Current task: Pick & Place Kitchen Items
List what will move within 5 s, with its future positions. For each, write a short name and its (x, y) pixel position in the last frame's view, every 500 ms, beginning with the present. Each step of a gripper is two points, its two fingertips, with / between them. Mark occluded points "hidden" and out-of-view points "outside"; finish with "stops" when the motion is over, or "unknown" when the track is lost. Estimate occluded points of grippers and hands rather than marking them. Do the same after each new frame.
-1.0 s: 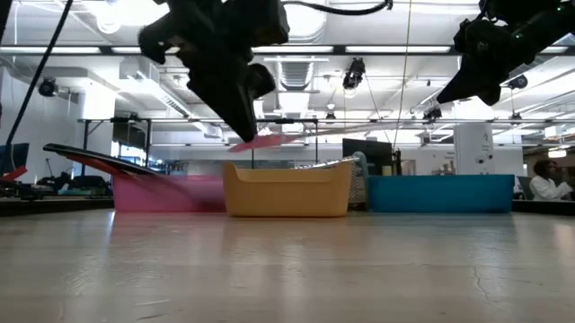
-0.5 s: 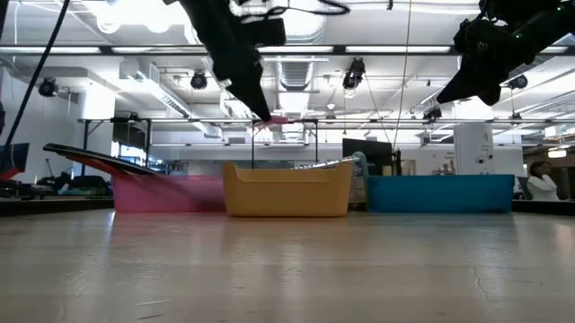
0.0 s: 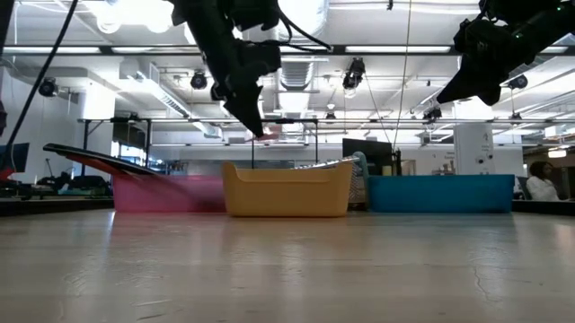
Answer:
pink knife: (268, 136) (266, 171) hidden hidden hidden hidden hidden hidden hidden hidden hidden
robot's left gripper: (259, 132)/(259, 132) (251, 166)/(251, 166) (246, 189)/(246, 189) (261, 168)/(265, 168) (286, 90)/(291, 83) outside (208, 8)/outside (161, 12)/(156, 8) (156, 51)/(153, 49) (153, 68)/(152, 67) (148, 104)/(146, 104)
robot's right gripper: (438, 102)/(438, 102) (438, 102)/(438, 102) (438, 102)/(438, 102) (438, 103)/(438, 103) (434, 99)/(434, 99) (412, 2)/(412, 2) (444, 33)/(444, 33) outside (438, 75)/(438, 75) (432, 95)/(432, 95) (428, 103)/(428, 103)

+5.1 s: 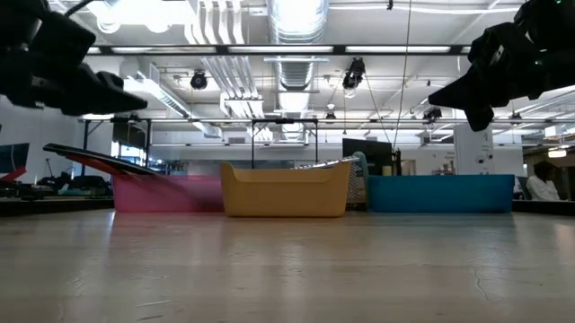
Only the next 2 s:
robot's left gripper: (146, 114)/(144, 114) (143, 128)/(141, 128) stops

